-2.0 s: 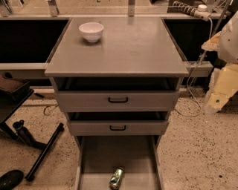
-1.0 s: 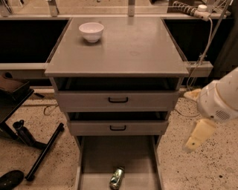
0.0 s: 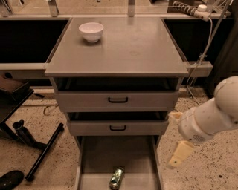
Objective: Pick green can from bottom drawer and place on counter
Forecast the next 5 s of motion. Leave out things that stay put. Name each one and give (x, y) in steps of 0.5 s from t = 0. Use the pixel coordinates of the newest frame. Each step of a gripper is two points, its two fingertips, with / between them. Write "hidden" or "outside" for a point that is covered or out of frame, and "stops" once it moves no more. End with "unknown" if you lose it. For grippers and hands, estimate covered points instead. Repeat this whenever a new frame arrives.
robot gripper: (169, 114)/(169, 167) (150, 125)/(151, 173) (142, 129)/(142, 174) (139, 132)/(138, 175) (136, 141)/(134, 181) (133, 149)/(130, 188) (132, 152)/(128, 189) (124, 155)/(124, 189) (116, 157)/(120, 189) (111, 158)/(117, 189) (108, 157)/(115, 189)

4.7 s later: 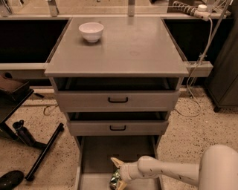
robot gripper: (111, 158)/(117, 189) (108, 156)/(115, 189) (106, 155)/(114, 188) (108, 152)/(117, 184) (110, 151)/(119, 183) (110, 152)/(120, 184) (108, 156)/(120, 187) (106, 159)/(120, 189) (106, 161)/(120, 189) (108, 162)/(121, 189) (113, 164)/(126, 189)

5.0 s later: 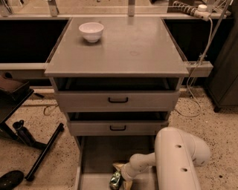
green can: (117, 179) (117, 180) (116, 182) (115, 183) (114, 182) (113, 183) (113, 183) (114, 181) (113, 164) (116, 150) (118, 143)
robot gripper: (113, 164)/(126, 189) (115, 167)/(128, 189) (115, 167)/(127, 189) (112, 167)/(126, 189) (109, 171)/(122, 189) (109, 177)/(118, 189) (107, 181)/(116, 189) (108, 177)/(116, 189) (108, 159)/(115, 173) (111, 144)/(118, 159) (113, 136)/(119, 152)

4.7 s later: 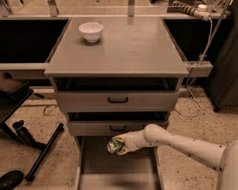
green can: (117, 145) (118, 142) (123, 132) (129, 120) (135, 107) (142, 93) (150, 79) (154, 62) (150, 41) (147, 20) (144, 7)
robot gripper: (112, 138)/(118, 154) (114, 134)/(119, 151) (118, 124)/(123, 142) (124, 111)/(128, 131) (131, 98)/(133, 119) (138, 82)/(140, 106) (145, 67)/(146, 93) (149, 49)/(150, 77) (145, 28)/(146, 58) (142, 7)/(143, 39) (139, 0)/(141, 26)

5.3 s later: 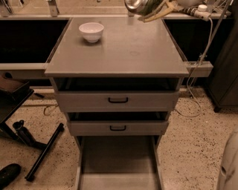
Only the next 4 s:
green can: (144, 1) (139, 5) (136, 17) (132, 29) (125, 35) (119, 42) (113, 51) stops
robot gripper: (138, 0)/(140, 20) (132, 0)/(137, 23) (128, 7)/(135, 32) (124, 17)/(132, 43) (118, 26)/(127, 48) (111, 34)/(121, 54) (106, 45)/(116, 62) stops

